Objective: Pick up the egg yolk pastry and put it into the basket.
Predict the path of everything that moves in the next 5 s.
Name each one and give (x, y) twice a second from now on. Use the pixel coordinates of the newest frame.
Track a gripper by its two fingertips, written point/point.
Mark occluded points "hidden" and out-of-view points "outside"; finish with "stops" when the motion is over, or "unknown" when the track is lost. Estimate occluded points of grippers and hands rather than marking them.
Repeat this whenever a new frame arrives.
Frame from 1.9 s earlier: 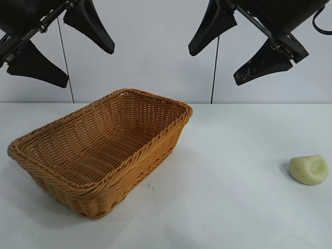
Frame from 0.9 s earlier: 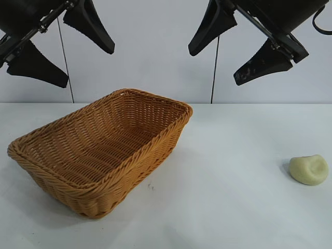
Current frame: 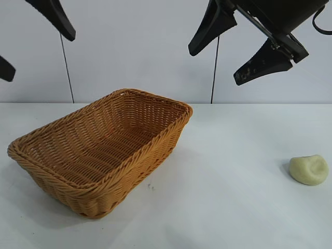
brown wicker basket: (101, 151) (101, 151) (101, 151) (101, 151) (120, 145) (129, 137) (137, 143) (144, 155) (147, 158) stops
left gripper: (73, 39)/(11, 80) (43, 90)/(0, 125) (57, 143)/(0, 181) (67, 168)/(15, 209) (62, 159)/(36, 178) (56, 143)/(42, 145) (65, 137)/(51, 132) (76, 149)/(61, 143) (84, 150)/(65, 145) (96, 125)/(53, 133) (71, 86)/(20, 92)

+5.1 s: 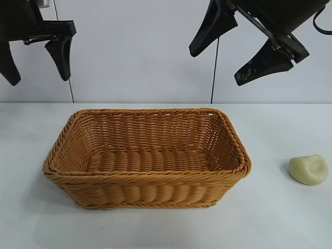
pale yellow egg yolk pastry: (309, 170) (309, 170) (309, 170) (309, 170) (309, 170) (309, 170) (309, 170) (309, 170) (309, 170) (306, 163) (291, 129)
left gripper: (66, 80)/(15, 85) (23, 76)/(2, 82) outside outside outside outside outside outside outside outside outside
right gripper: (192, 56)/(238, 84) (192, 56)/(238, 84) (192, 56)/(238, 84) (192, 56)/(238, 84) (192, 56)/(238, 84) (217, 80)/(266, 94) (275, 87)/(328, 97) (296, 113)/(331, 119) (286, 162)/(331, 167) (291, 165)/(323, 167) (278, 132)/(307, 130)

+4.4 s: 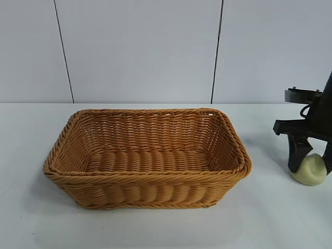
pale yellow egg yolk pastry: (309, 170) (294, 135) (280, 101) (260, 80) (221, 111) (181, 141) (157, 160) stops
right gripper: (293, 171)/(326, 174) (280, 138)/(310, 137) (268, 106)/(294, 101) (249, 85)/(274, 78) (207, 111)/(235, 105) (165, 138)/(195, 133) (153, 141)/(187, 136) (184, 109)/(224, 104) (215, 77)/(262, 72) (261, 72)/(302, 69) (297, 73)/(331, 71)

